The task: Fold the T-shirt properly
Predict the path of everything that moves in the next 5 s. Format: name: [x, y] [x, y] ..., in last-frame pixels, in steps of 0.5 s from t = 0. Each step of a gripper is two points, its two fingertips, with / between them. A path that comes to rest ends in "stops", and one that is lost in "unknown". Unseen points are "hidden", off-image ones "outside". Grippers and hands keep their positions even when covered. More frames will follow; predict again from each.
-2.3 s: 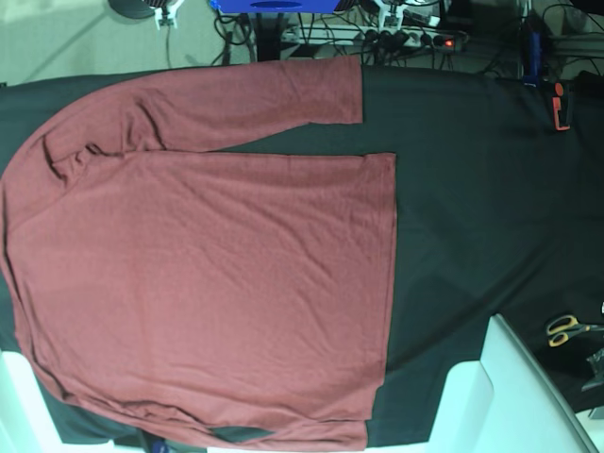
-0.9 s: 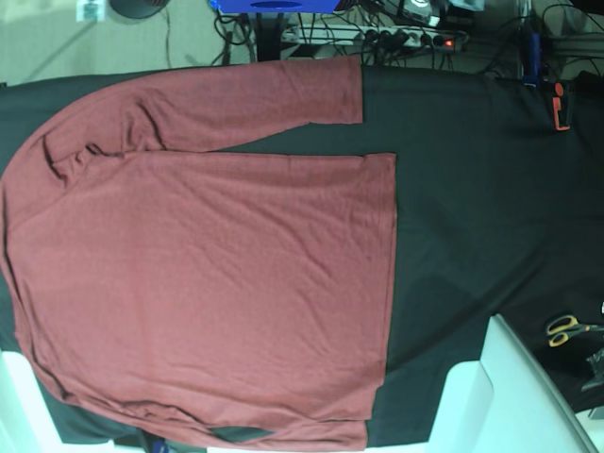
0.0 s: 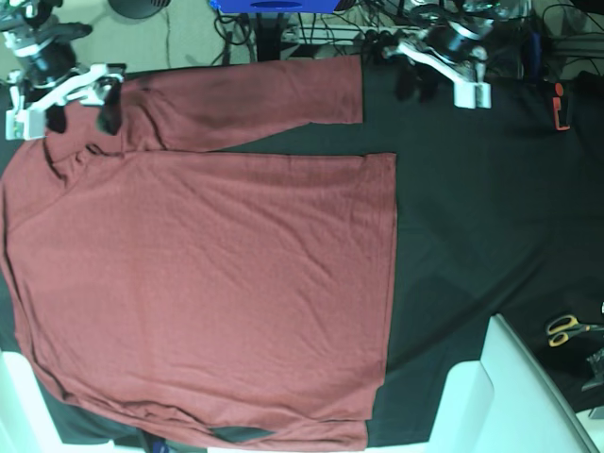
red long-sleeved T-shirt: [204, 257] [204, 257] [204, 257] [204, 257] [204, 257] [204, 257] [204, 257] [204, 262] [205, 270] [206, 282] [206, 287]
robot's left gripper: [421, 97]/[405, 98] [382, 100]/[366, 100] [358, 103]/[342, 103] [342, 100]/[340, 100] [339, 103]/[337, 103] [338, 102]/[336, 102] [337, 99]/[335, 99] [322, 121]/[320, 121] [348, 158]/[346, 158] [334, 190]/[332, 190] [337, 215]/[335, 215]
robot's right gripper: [109, 137]/[65, 134] [113, 132]/[69, 129] [113, 131]/[69, 128] [75, 137]/[38, 125] [49, 141]/[24, 122] [56, 133]/[38, 117] [54, 124]/[53, 124] [49, 139]/[49, 139] [43, 162]/[43, 161] [34, 189]/[33, 189] [39, 197]/[39, 196]

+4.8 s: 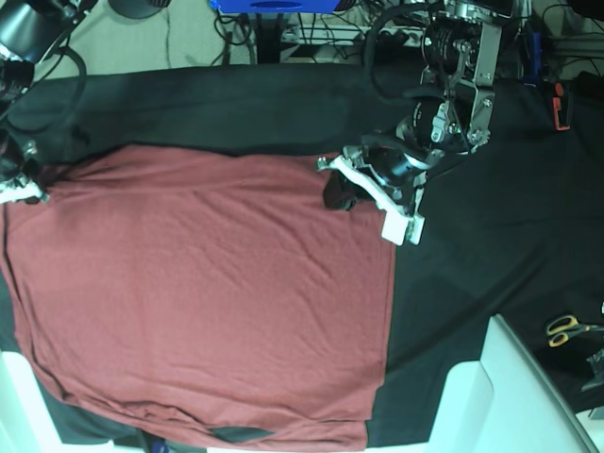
robot's left gripper: [334, 206]/[333, 206] [333, 227]/[332, 227] [338, 244]/[336, 244] [343, 239]/[336, 240] [397, 254]/[361, 262] [441, 171]/[404, 175] [427, 141]/[392, 148] [416, 137]/[377, 146] [410, 147]/[366, 165] [408, 165]/[367, 187] [384, 172]/[361, 185]
robot's right gripper: [33, 202]/[33, 202] [40, 205]/[39, 204] [42, 214]/[42, 213] [42, 224]/[41, 223] [38, 258]/[15, 239] outside [3, 222]/outside [19, 221]/[15, 213] [19, 215]/[18, 214] [19, 208]/[19, 207] [19, 208]/[18, 207]

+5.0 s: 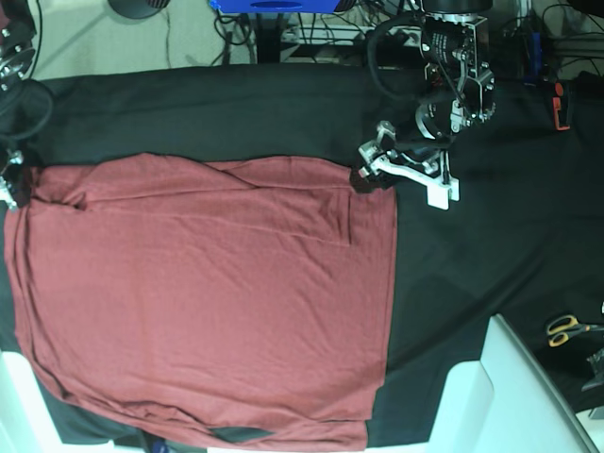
red long-sleeved T-shirt: [206, 290] [207, 287] [208, 284] [210, 275] [212, 267] [212, 267] [212, 266] [212, 266] [213, 266] [214, 268] [216, 270]
robot's left gripper: [384, 172]/[361, 185] [376, 176]/[374, 177] [394, 153]/[393, 153] [410, 132]/[409, 133] [413, 145]/[412, 145] [448, 139]/[421, 149] [516, 118]/[484, 127] [535, 91]/[506, 102] [532, 91]/[504, 101] [533, 96]/[504, 106] [532, 99]/[503, 110]
robot's right gripper: [19, 208]/[18, 207] [19, 208]/[18, 207] [12, 195]/[11, 194] [0, 180]/outside [11, 187]/[10, 187] outside [70, 180]/[42, 179] [76, 182]/[63, 182] [68, 194]/[67, 194] [65, 220]/[63, 220] [65, 244]/[65, 244]

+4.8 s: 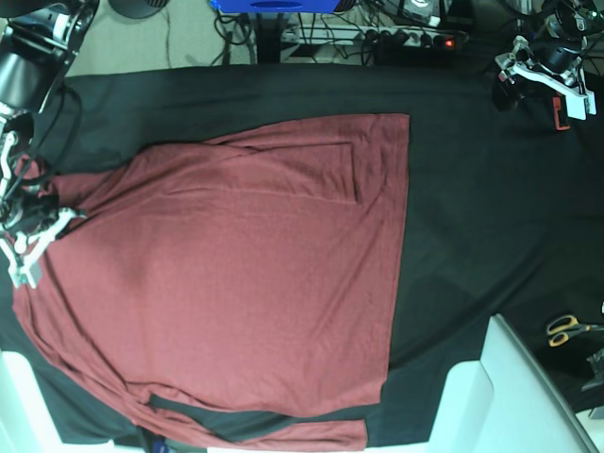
robot's left gripper: [533, 96]/[504, 107] [528, 95]/[500, 106] [528, 94]/[500, 106] [528, 94]/[501, 105] [528, 94]/[500, 105] [527, 95]/[500, 107] [528, 95]/[500, 107] [528, 95]/[500, 107] [525, 96]/[497, 108] [477, 104]/[448, 113] [459, 104]/[430, 111]
robot's right gripper: [62, 237]/[62, 237] [78, 251]/[77, 251] [91, 265]/[90, 265] [99, 276]/[98, 276] [111, 282]/[90, 277] [10, 213]/[6, 209] [27, 191]/[27, 190] [31, 226]/[31, 226] outside [0, 212]/outside [19, 230]/[11, 205]

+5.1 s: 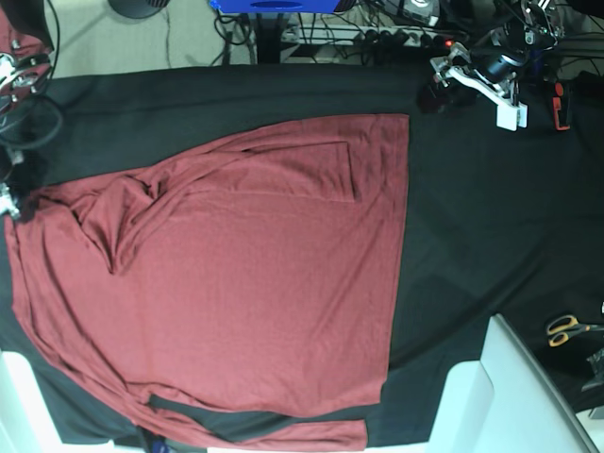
red long-sleeved T-shirt: [217, 272] [217, 272] [217, 272] [217, 269] [216, 266] [217, 246] [219, 231] [218, 236] [217, 245] [215, 253] [214, 260]
robot's left gripper: [456, 105]/[427, 110] [437, 109]/[403, 118] [400, 124]/[366, 129] [377, 124]/[376, 124] [408, 128]/[407, 128] [444, 102]/[444, 102] [446, 89]/[446, 89] [447, 103]/[446, 103] [429, 132]/[429, 132] [429, 156]/[429, 156] [433, 182]/[432, 182]
robot's right gripper: [23, 223]/[17, 208] [23, 213]/[22, 212] [23, 212]/[22, 211] [22, 209]/[22, 207] [1, 204]/outside outside outside outside [19, 175]/[18, 173] [15, 194]/[14, 192] [31, 204]/[30, 202]

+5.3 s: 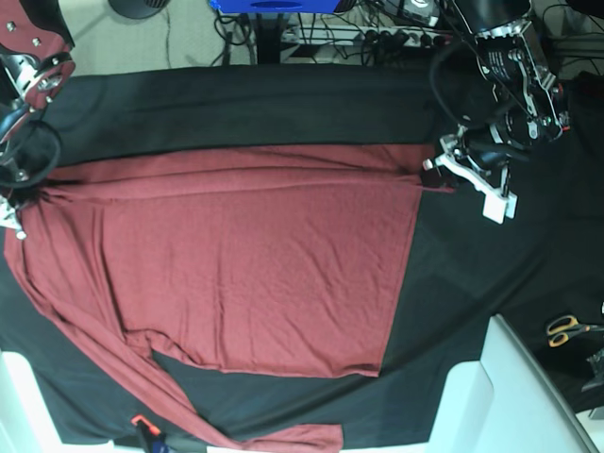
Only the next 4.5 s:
robot's left gripper: [429, 184]/[429, 184] [422, 202]/[419, 203] [455, 224]/[421, 232] [423, 177]/[414, 177] [421, 185]/[421, 185] [411, 188]/[411, 188] [415, 201]/[414, 201] [402, 202]/[401, 202] [390, 197]/[390, 197] [394, 202]/[393, 203]
robot's right gripper: [28, 207]/[27, 205] [30, 225]/[26, 217] [33, 272]/[8, 249] [9, 216]/[3, 212] outside outside outside [1, 213]/[0, 213] outside outside

